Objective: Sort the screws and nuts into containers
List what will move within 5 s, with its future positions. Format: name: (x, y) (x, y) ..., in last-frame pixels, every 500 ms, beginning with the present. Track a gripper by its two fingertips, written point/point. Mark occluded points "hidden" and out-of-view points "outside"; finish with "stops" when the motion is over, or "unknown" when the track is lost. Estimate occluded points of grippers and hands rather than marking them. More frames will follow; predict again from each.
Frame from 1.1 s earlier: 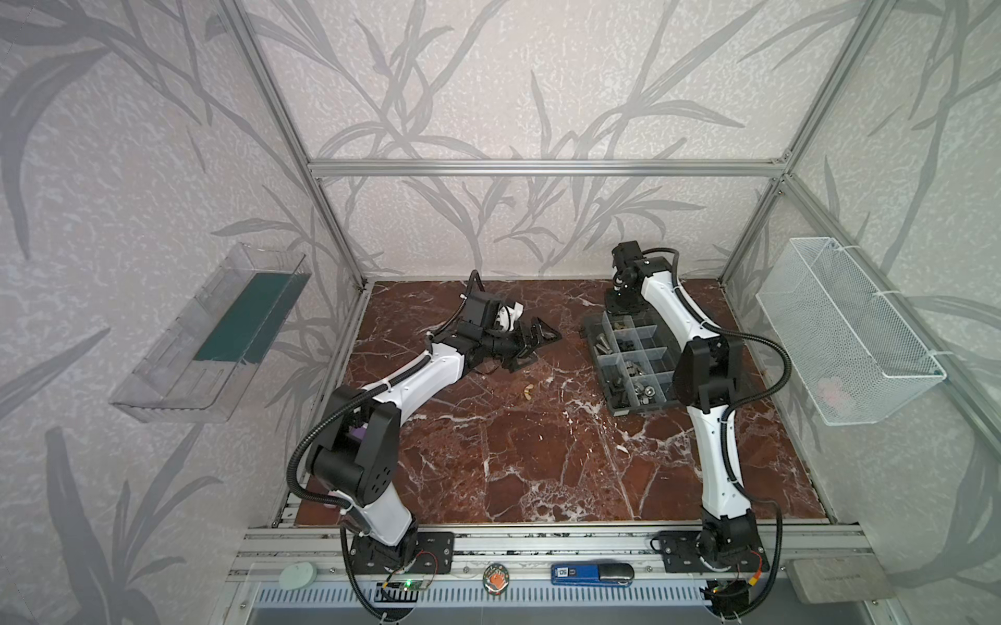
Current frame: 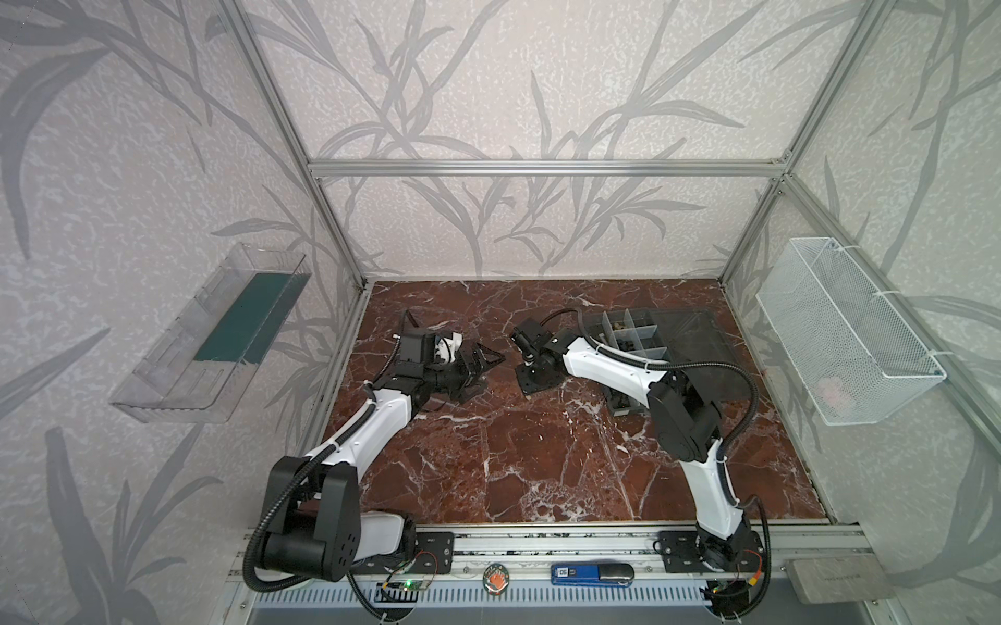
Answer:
robot's left gripper: (487, 383)/(504, 357) (486, 384)/(502, 358) (486, 384)/(503, 358) (497, 366)/(514, 341) (533, 342)/(551, 319) (534, 344)/(552, 320) (533, 347)/(552, 323) (528, 346)/(548, 324) (461, 324)/(495, 311) (371, 355)/(412, 342) (368, 375)/(407, 363)
robot's right gripper: (523, 387)/(538, 384) (518, 396)/(531, 393) (523, 391)/(527, 391) (554, 347)/(558, 347) (613, 305)/(617, 305) (615, 313)/(619, 314) (617, 309)/(626, 310) (617, 309)/(630, 310) (637, 322)/(677, 326) (655, 372)/(695, 376) (656, 367)/(697, 368)

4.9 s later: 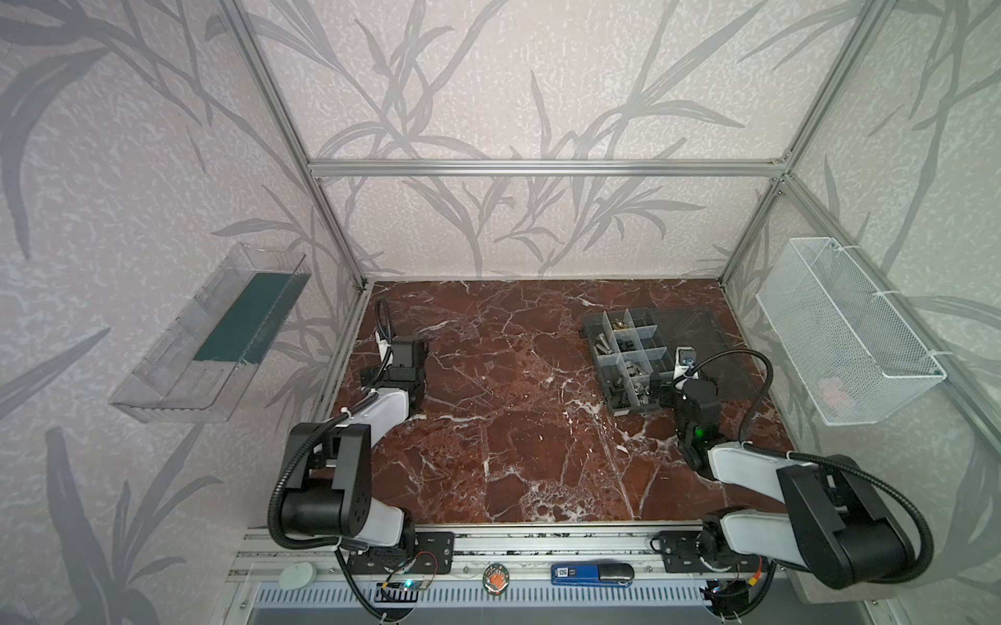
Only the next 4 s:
robot's left gripper: (364, 373)/(402, 361) (383, 380)/(422, 370) (384, 368)/(422, 358) stops
robot's right gripper: (658, 368)/(699, 370) (646, 372)/(685, 371) (646, 369)/(685, 368) stops

